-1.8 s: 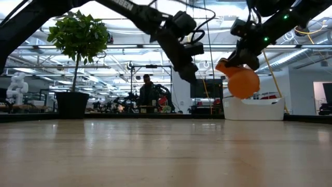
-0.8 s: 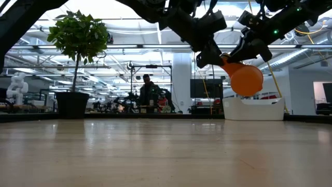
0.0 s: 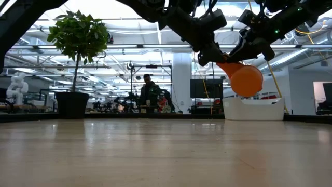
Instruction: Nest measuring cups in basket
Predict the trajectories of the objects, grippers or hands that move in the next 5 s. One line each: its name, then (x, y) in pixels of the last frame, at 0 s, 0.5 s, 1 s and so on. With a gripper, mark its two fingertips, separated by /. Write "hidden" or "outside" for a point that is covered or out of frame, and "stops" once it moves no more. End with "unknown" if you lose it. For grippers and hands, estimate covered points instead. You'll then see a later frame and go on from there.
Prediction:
orange nested measuring cup stack: (243, 77) (242, 77) (241, 77) (240, 76) (238, 69) (242, 54) (240, 41) (243, 47) (243, 73) (241, 87) (244, 98)
robot's left gripper: (222, 54)/(224, 60) (222, 56)/(224, 61) (223, 57)/(224, 60) (223, 56)/(224, 59) (223, 48)/(224, 51) (222, 38)/(223, 42) (221, 29)/(222, 33) (227, 29)/(228, 33) (230, 58)/(230, 63) (230, 68)/(230, 72) (231, 82)/(230, 86)
robot's right gripper: (228, 59)/(228, 58) (228, 58)/(227, 57) (228, 58)/(227, 57) (228, 59)/(227, 57) (234, 44)/(238, 42) (241, 27)/(246, 27) (240, 10)/(244, 11) (242, 1)/(246, 1) (246, 6)/(252, 3) stops

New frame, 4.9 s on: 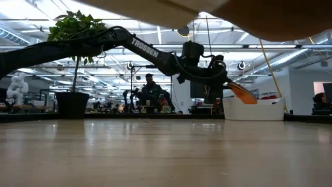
orange nested measuring cup stack: (245, 98) (242, 98) (243, 96) (248, 92) (251, 90) (248, 98) (237, 96) (228, 92) (228, 96) (228, 99) (229, 102)
white plastic basket: (254, 109) (252, 109) (250, 109) (249, 109) (247, 109) (247, 109) (244, 109) (228, 108) (226, 108) (225, 108) (224, 108)
robot's left gripper: (233, 79)/(232, 83) (232, 83)/(230, 87) (226, 80)/(225, 84) (235, 66)/(234, 70) (239, 74)/(238, 79) (235, 83)/(234, 87) (226, 81)/(224, 84) (218, 73)/(216, 76) (227, 63)/(227, 67) (220, 83)/(219, 87) (220, 80)/(218, 92)

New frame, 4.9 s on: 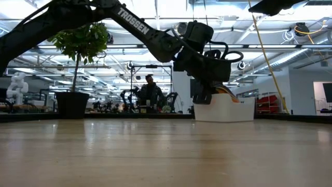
robot's left gripper: (221, 80)/(218, 92) (220, 80)/(218, 91) (220, 63)/(220, 72) (222, 62)/(225, 68) (200, 63)/(205, 68) (174, 72)/(180, 75) (170, 72)/(178, 74) (154, 78)/(163, 80) (159, 73)/(168, 75) (164, 68)/(173, 69) (163, 75)/(172, 76)
robot's right gripper: (249, 11)/(255, 7) (249, 11)/(255, 7) (249, 10)/(255, 7) (249, 10)/(255, 7) (245, 25)/(252, 22) (228, 41)/(236, 43) (240, 67)/(249, 65) (240, 80)/(252, 78) (241, 93)/(254, 90) (240, 99)/(250, 97) (241, 96)/(243, 96)

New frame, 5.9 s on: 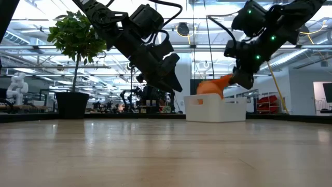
orange nested measuring cup stack: (214, 88) (215, 91) (217, 93) (217, 95) (215, 99) (215, 100) (216, 100) (218, 100) (220, 100) stops
robot's left gripper: (173, 91)/(181, 90) (175, 89)/(183, 88) (176, 88)/(184, 87) (177, 86)/(186, 84) stops
robot's right gripper: (232, 81)/(233, 79) (229, 77)/(229, 74) (236, 83)/(236, 79) (233, 87)/(233, 84) (230, 96)/(230, 91) (232, 99)/(230, 88) (232, 96)/(232, 82) (239, 96)/(238, 82) (241, 98)/(243, 83) (244, 98)/(246, 85) (242, 104)/(245, 95)

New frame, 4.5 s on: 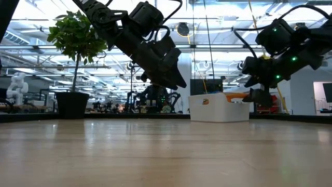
orange nested measuring cup stack: (222, 101) (222, 102) (223, 103) (225, 102) (225, 104) (225, 104) (225, 104) (225, 104) (225, 104) (230, 105) (233, 105)
white plastic basket: (219, 108) (219, 108) (219, 108) (220, 108) (220, 108) (220, 108) (220, 108) (220, 108) (221, 108) (227, 108) (230, 109)
robot's left gripper: (178, 88)/(185, 86) (178, 88)/(186, 86) (178, 88)/(186, 86) (178, 88)/(186, 85) (179, 88)/(186, 85) (180, 87)/(188, 85) (199, 77)/(208, 73) (220, 102)/(232, 104) (200, 108)/(210, 111) (204, 94)/(213, 96) (203, 95)/(211, 97)
robot's right gripper: (244, 98)/(246, 85) (242, 103)/(245, 95) (245, 101)/(247, 93) (247, 95)/(250, 87) (246, 88)/(251, 79) (230, 78)/(236, 73) (234, 67)/(241, 61) (243, 44)/(252, 39) (251, 42)/(260, 36) stops

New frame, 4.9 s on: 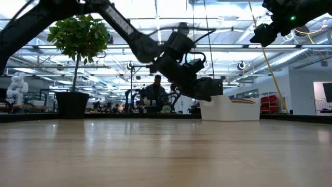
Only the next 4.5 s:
orange nested measuring cup stack: (233, 105) (233, 105) (235, 105) (241, 105) (250, 105) stops
white plastic basket: (230, 109) (230, 109) (232, 109) (239, 109) (248, 109) stops
robot's left gripper: (202, 95)/(211, 97) (208, 94)/(212, 96) (214, 109)/(214, 109) (219, 113)/(219, 113) (226, 104)/(227, 104) (224, 67)/(224, 67) (202, 71)/(202, 71) (153, 54)/(153, 54) (115, 61)/(115, 61) (104, 40)/(104, 40)
robot's right gripper: (251, 40)/(260, 33) (253, 37)/(262, 31) (251, 32)/(261, 26) (251, 32)/(261, 25) (252, 32)/(261, 25) (249, 29)/(258, 24) (244, 16)/(244, 21) (257, 31)/(256, 31) (272, 37)/(272, 37) (285, 22)/(285, 22)

